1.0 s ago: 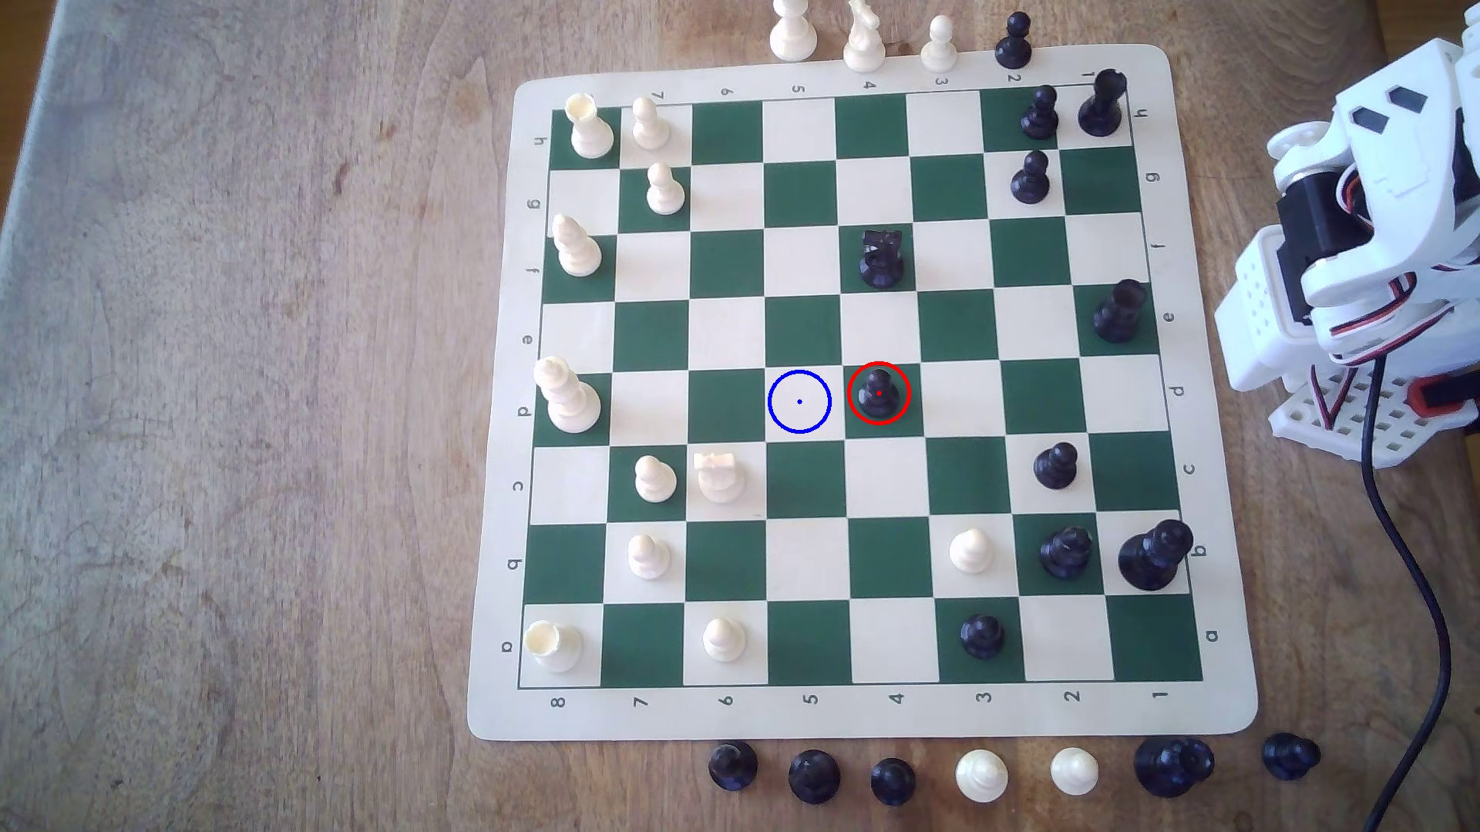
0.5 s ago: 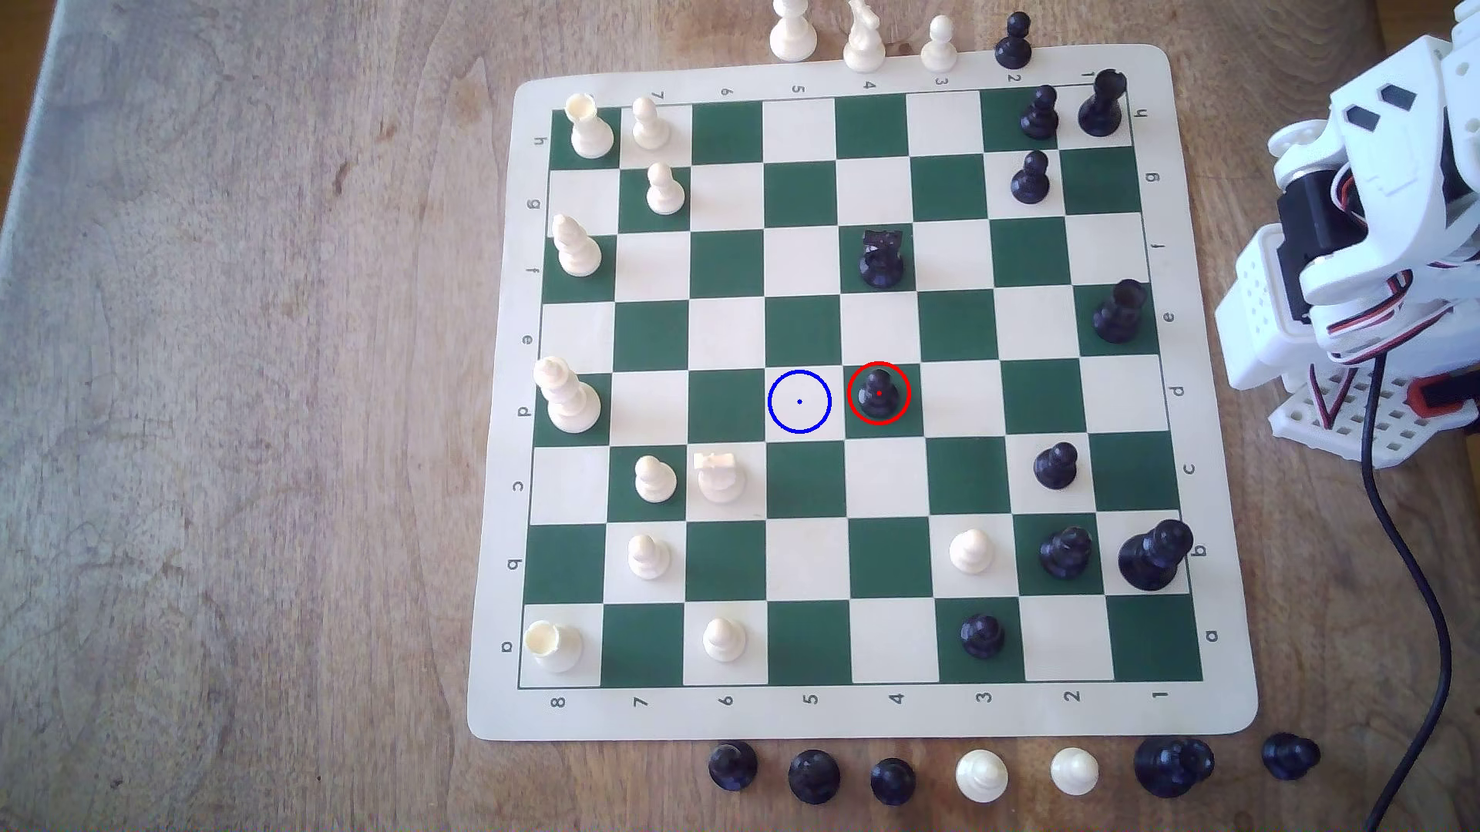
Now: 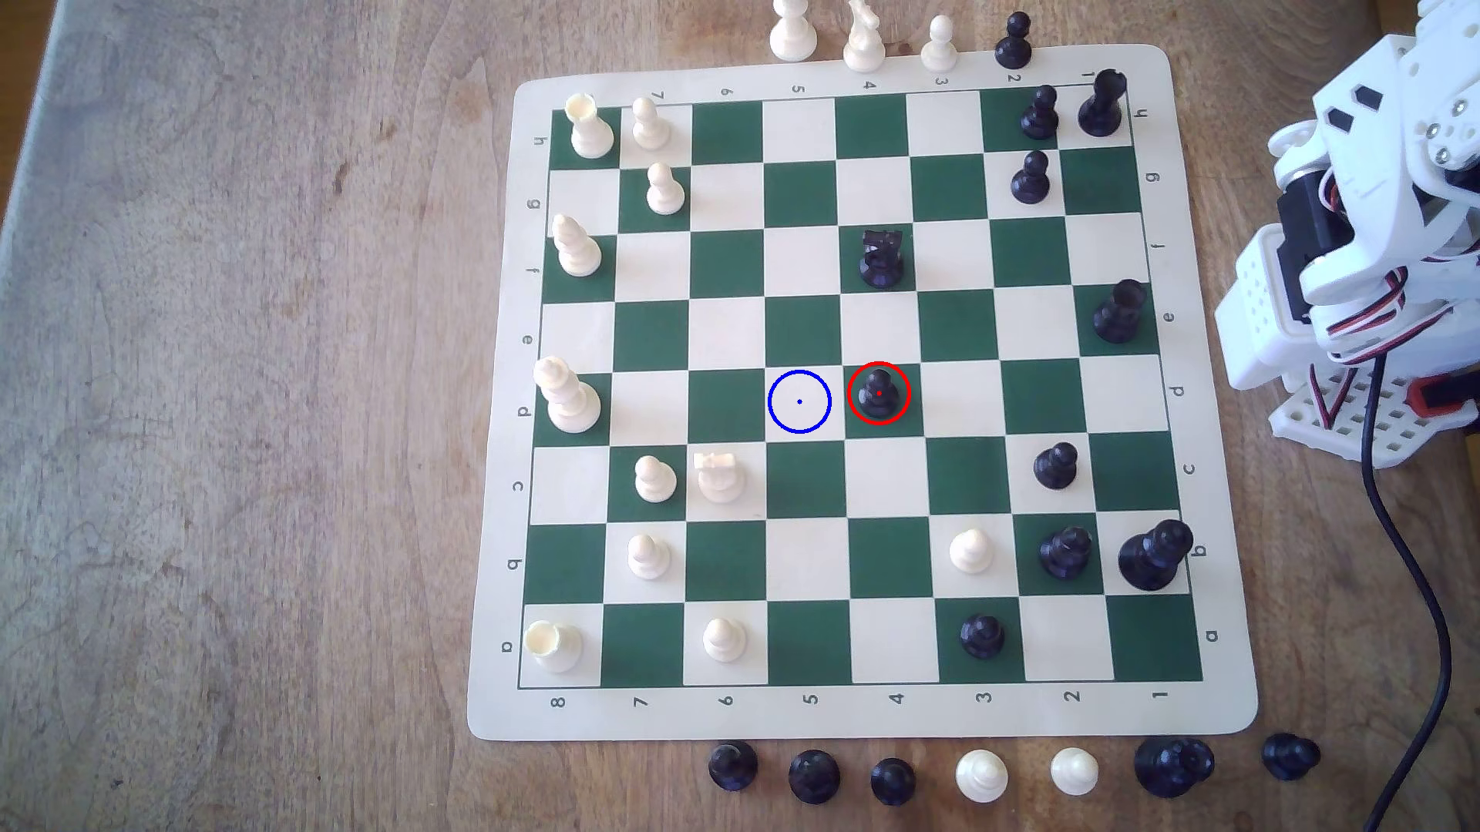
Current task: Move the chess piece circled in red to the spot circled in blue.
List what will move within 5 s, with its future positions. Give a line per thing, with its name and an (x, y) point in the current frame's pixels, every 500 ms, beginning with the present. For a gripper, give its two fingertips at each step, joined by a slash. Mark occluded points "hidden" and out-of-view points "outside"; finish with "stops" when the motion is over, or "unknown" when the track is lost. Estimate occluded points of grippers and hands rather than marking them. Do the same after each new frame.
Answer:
gripper: outside (961, 35)/(961, 36) (929, 118)/(929, 124) (963, 234)/(971, 279) (968, 309)/(980, 356) (928, 342)/(939, 386) (889, 367)/(898, 403) (882, 378)/(890, 416) (859, 370)/(865, 406) (858, 370)/(861, 389) (865, 376)/(867, 389)

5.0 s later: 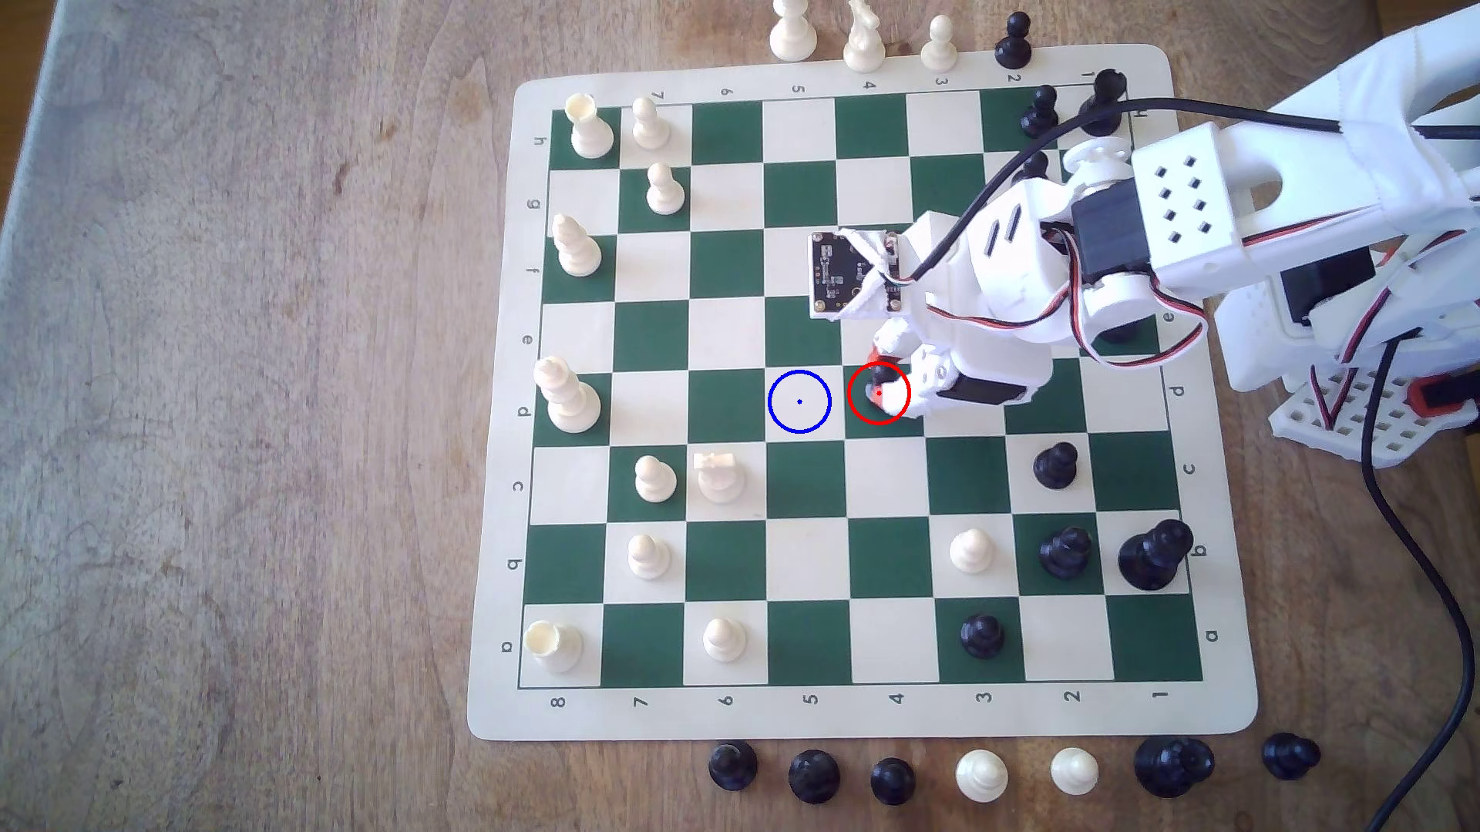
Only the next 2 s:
black chess pawn: (883, 379) (872, 370) (814, 367) (800, 391) (800, 393)
gripper: (865, 376)/(867, 389) (848, 368)/(851, 381) (795, 364)/(797, 377) (780, 387)/(782, 399) (781, 391)/(783, 403)

